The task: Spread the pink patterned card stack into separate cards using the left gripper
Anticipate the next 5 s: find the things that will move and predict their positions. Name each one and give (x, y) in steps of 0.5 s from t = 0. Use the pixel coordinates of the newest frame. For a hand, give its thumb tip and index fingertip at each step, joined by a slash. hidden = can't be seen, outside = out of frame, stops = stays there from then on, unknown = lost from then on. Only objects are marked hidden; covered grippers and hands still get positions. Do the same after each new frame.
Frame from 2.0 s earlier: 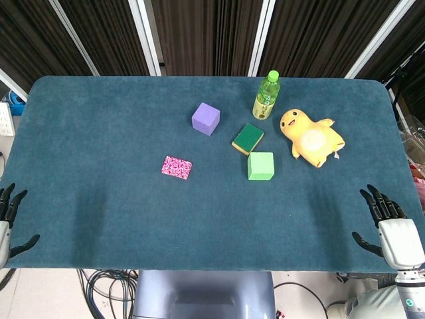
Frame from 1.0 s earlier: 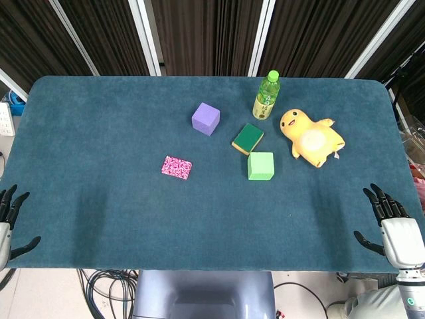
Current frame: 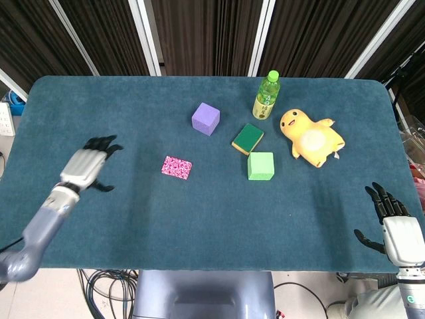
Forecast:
pink patterned card: (177, 167) (177, 167) (177, 167) (177, 167) (177, 167) (177, 167) (177, 167) (177, 167) (174, 169) (171, 175) (183, 184)
left robot hand: (114, 187)/(123, 148) (151, 176)/(161, 144) (165, 178)/(174, 149) (173, 179)/(181, 155) (173, 179)/(181, 156) (173, 179)/(181, 158) (173, 178)/(181, 157) (174, 177)/(182, 157) (170, 181)/(179, 160) (168, 188)/(176, 166) (179, 196)/(188, 173)

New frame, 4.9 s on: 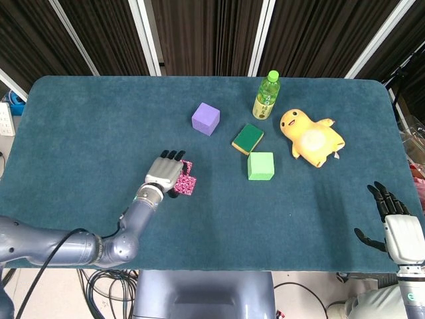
pink patterned card: (181, 183) (191, 184) (198, 186) (203, 188) stops
left robot hand: (177, 195)/(185, 173) (189, 196)/(197, 174) (195, 197)/(204, 176) (200, 199)/(209, 177) (199, 195)/(209, 170) (175, 180)/(185, 153) (167, 176)/(174, 150) (171, 178)/(178, 154) (175, 179)/(182, 157) stops

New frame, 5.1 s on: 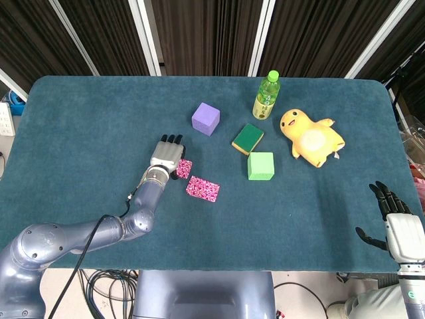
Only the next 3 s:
pink patterned card: (177, 167) (177, 166) (176, 166) (161, 167) (145, 183) (157, 191) (157, 191)
left robot hand: (177, 178)/(183, 158) (175, 177)/(182, 156) (174, 178)/(180, 157) (161, 179)/(167, 158) (142, 195)/(149, 174) (154, 204)/(162, 183) (156, 203)/(166, 172)

